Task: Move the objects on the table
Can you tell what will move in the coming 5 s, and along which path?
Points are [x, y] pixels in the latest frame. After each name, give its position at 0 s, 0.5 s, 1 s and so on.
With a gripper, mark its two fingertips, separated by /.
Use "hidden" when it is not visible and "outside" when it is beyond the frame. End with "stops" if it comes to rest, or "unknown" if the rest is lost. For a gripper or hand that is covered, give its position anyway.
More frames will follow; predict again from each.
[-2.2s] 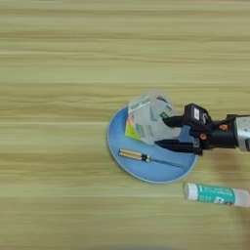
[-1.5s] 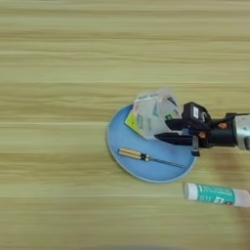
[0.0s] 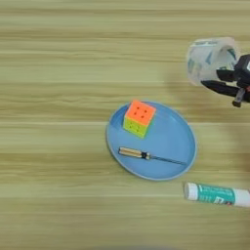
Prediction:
clear tape roll: [214, 62] [215, 69] [218, 78] [220, 89] [220, 96] [216, 100] [217, 101] [219, 103] stops
black robot gripper: [216, 71]/[200, 82] [219, 78]/[210, 91] [223, 87]/[216, 102] [224, 97]/[217, 111] [221, 103]/[214, 116] [218, 105]/[213, 121] [216, 82]/[209, 107] [214, 60]/[205, 93] [212, 93]/[211, 136] [206, 136]/[216, 186] [205, 160]/[219, 211]

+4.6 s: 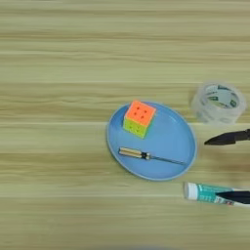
teal and white glue stick: [218, 195] [218, 195] [218, 195] [217, 194] [216, 193] [207, 171] [178, 137] [168, 141] [158, 146] [154, 147] [154, 147]
black robot gripper: [204, 143]/[215, 194] [205, 164]/[220, 215] [208, 175]/[221, 218] [209, 179]/[218, 210] [211, 183]/[215, 202] [203, 161]/[205, 182] [178, 129]/[175, 146] [168, 132]/[166, 153] [158, 135]/[156, 159] [157, 110]/[151, 143] [159, 88]/[144, 121]

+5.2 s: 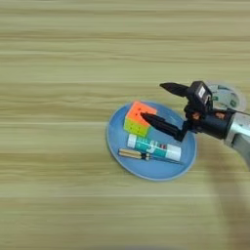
colorful puzzle cube: [140, 120] [140, 120] [140, 120] [139, 119] [141, 112] [152, 83] [168, 79] [173, 81] [169, 87] [167, 91] [167, 91]
yellow-handled screwdriver: [150, 157] [150, 157] [150, 157] [150, 157] [150, 157] [150, 157] [150, 157] [150, 157] [150, 158] [152, 159] [154, 160]
black robot gripper: [160, 85]/[140, 114] [156, 102]/[137, 129] [149, 104]/[131, 131] [147, 106]/[130, 128] [150, 100]/[133, 119] [162, 73]/[142, 87] [177, 71]/[158, 80] [181, 74]/[162, 81] [177, 80]/[159, 87] [174, 84]/[155, 93] [179, 81]/[154, 90]

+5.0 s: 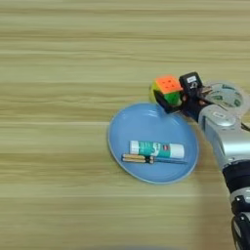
teal and white glue stick: [157, 150] [157, 150] [157, 150] [157, 150] [157, 150] [159, 154] [163, 163] [167, 177] [168, 180] stops
blue plate: [154, 143] [154, 143] [154, 143] [154, 143] [154, 144] [156, 150] [159, 159] [162, 171] [162, 173] stops
yellow-handled screwdriver: [154, 160] [154, 160] [154, 160] [154, 160] [154, 161] [157, 167] [160, 177] [164, 190] [165, 192] stops
black robot gripper: [179, 81]/[154, 90] [179, 37]/[146, 55] [167, 67]/[148, 97] [165, 97]/[154, 135] [158, 121]/[153, 162] [152, 135]/[153, 178] [152, 147]/[157, 192] [154, 157]/[165, 206] [155, 92]/[148, 131] [195, 59]/[175, 85] [245, 39]/[214, 53]

